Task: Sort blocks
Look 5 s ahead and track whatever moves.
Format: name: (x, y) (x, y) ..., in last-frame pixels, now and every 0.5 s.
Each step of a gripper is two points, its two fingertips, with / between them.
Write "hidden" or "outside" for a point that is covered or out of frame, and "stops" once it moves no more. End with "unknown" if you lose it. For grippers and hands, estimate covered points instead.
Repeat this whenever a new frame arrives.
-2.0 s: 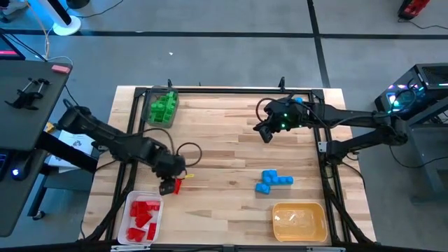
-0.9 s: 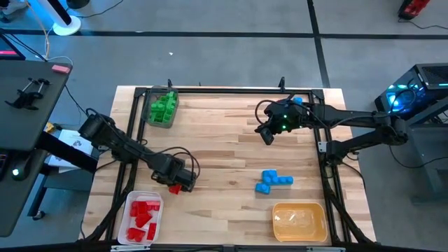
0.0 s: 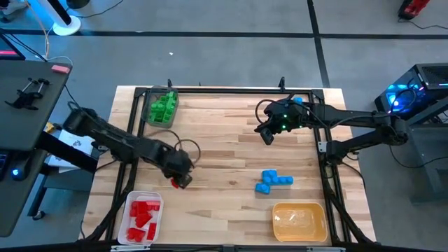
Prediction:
red block: (176, 182) (142, 209) (150, 221) (148, 227) stops
red block: hidden hidden hidden hidden (279, 107) (275, 111) (267, 122) (249, 147) (244, 149) stops
robot's left gripper: (177, 178)/(182, 182) (137, 205)/(141, 210) (132, 210)/(139, 219) (182, 174)/(188, 183) (220, 119)/(222, 121) (223, 127)/(223, 127) (222, 128)/(222, 128) (214, 138)/(214, 138) (225, 136)/(225, 138) (250, 146)/(247, 155) (249, 146)/(245, 155)
robot's right gripper: (257, 128)/(257, 128) (257, 124)/(257, 124) (258, 122)/(258, 122) (269, 110)/(269, 109) (279, 102)/(279, 102) (281, 106)/(281, 106) (268, 120)/(268, 120) (246, 148)/(246, 148) (259, 140)/(259, 140) (270, 138)/(270, 138) (270, 139)/(270, 139)

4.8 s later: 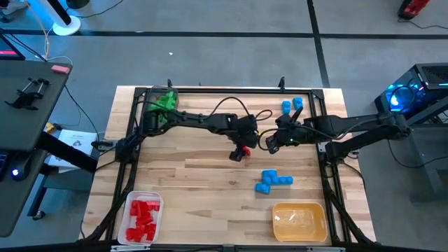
red block: (244, 150) (243, 150) (242, 150) (209, 147) (165, 185) (145, 216) (148, 214) stops
robot's left gripper: (253, 145)/(249, 155) (247, 147)/(243, 156) (241, 151)/(239, 157) (207, 146)/(207, 150) (163, 184)/(164, 188) (140, 222)/(145, 226) (147, 209)/(153, 217) (197, 151)/(201, 159) (216, 151)/(220, 157) stops
robot's right gripper: (270, 138)/(270, 138) (271, 139)/(271, 139) (271, 139)/(271, 139) (269, 131)/(269, 131) (260, 115)/(260, 115) (262, 110)/(262, 110) (261, 113)/(261, 113) (273, 152)/(273, 152) (272, 171)/(275, 168) (269, 173)/(272, 167) (269, 172)/(269, 172)

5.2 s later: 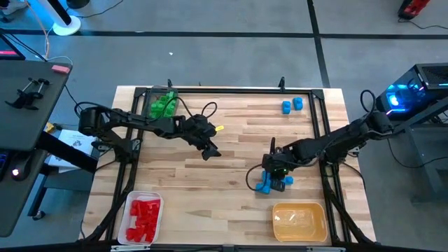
small blue block: (269, 175) (269, 172) (269, 162) (269, 161) (268, 161) (268, 161) (277, 178) (288, 217) (288, 227) stops
robot's left gripper: (217, 149)/(220, 155) (217, 149)/(221, 155) (216, 149)/(219, 155) (215, 151)/(219, 156) (215, 152)/(219, 158) (216, 126)/(215, 132) (211, 102)/(212, 110) (220, 110)/(221, 118) stops
robot's right gripper: (271, 176)/(271, 176) (272, 167)/(272, 167) (267, 156)/(267, 156) (268, 164)/(269, 155) (268, 167)/(268, 156) (268, 160)/(269, 159) (280, 178)/(280, 177) (291, 213)/(293, 208) (290, 199)/(290, 191) (284, 184)/(284, 175) (282, 182)/(282, 175)

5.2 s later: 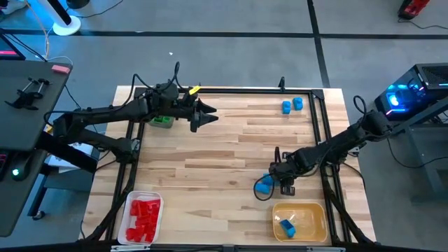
small blue block: (287, 228) (287, 228) (290, 228) (293, 228) stops
long blue block: (277, 179) (281, 171) (290, 195) (297, 215) stops
small blue block: (262, 188) (262, 193) (262, 193) (262, 193) (262, 193) (262, 193) (262, 193) hidden (277, 154) stops
robot's left gripper: (217, 111)/(218, 118) (217, 111)/(218, 118) (215, 105)/(218, 114) (215, 106)/(218, 114) (215, 106)/(218, 114) (214, 105)/(217, 112) (213, 106)/(217, 114) (213, 104)/(216, 112) (211, 99)/(215, 107) stops
robot's right gripper: (282, 181)/(282, 178) (288, 170)/(288, 169) (301, 216)/(301, 215) (309, 221)/(311, 212) (275, 201)/(275, 191) (260, 195)/(259, 186) (262, 193)/(262, 184) (273, 170)/(273, 167) (291, 176)/(291, 175) (279, 153)/(287, 145) (276, 156)/(285, 148)

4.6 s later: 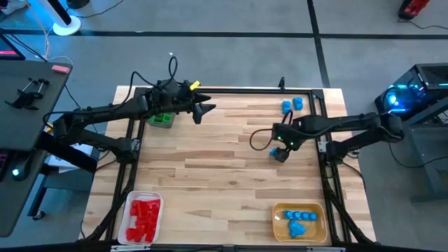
small blue block: (277, 153) (277, 153) (279, 169) (281, 185) (283, 201) (282, 220) (281, 226) stops
robot's left gripper: (211, 98)/(216, 105) (211, 98)/(216, 105) (211, 99)/(216, 105) (211, 99)/(216, 106) (213, 102)/(217, 109) (214, 105)/(219, 111) (214, 106)/(219, 112) (217, 114)/(221, 120) (219, 120)/(222, 125) stops
robot's right gripper: (279, 155)/(288, 147) (277, 155)/(286, 147) (279, 156)/(285, 151) (282, 151)/(283, 150) (289, 198)/(289, 198) (290, 223)/(292, 220) (279, 194)/(283, 187) (280, 108)/(289, 106) (282, 106)/(291, 106) (279, 110)/(288, 110) (284, 112)/(284, 112)

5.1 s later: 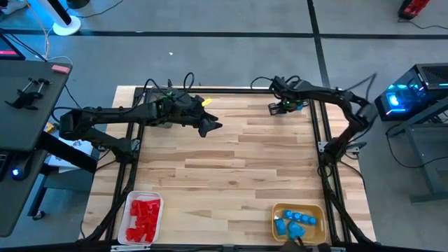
small blue block: (283, 106) (277, 124) (286, 193) (287, 203) (289, 214) (290, 222) stops
robot's left gripper: (218, 120)/(222, 125) (218, 111)/(223, 118) (226, 111)/(230, 118) (228, 117)/(231, 124) (228, 121)/(230, 127) (228, 128)/(229, 132) stops
robot's right gripper: (284, 111)/(285, 111) (279, 126)/(279, 126) (292, 194)/(292, 194) (304, 228)/(304, 227) (306, 234)/(310, 226) (276, 147)/(285, 142) (297, 103)/(308, 103) (285, 104)/(295, 105) (292, 99)/(302, 102) (292, 103)/(302, 105) (295, 106)/(299, 106)

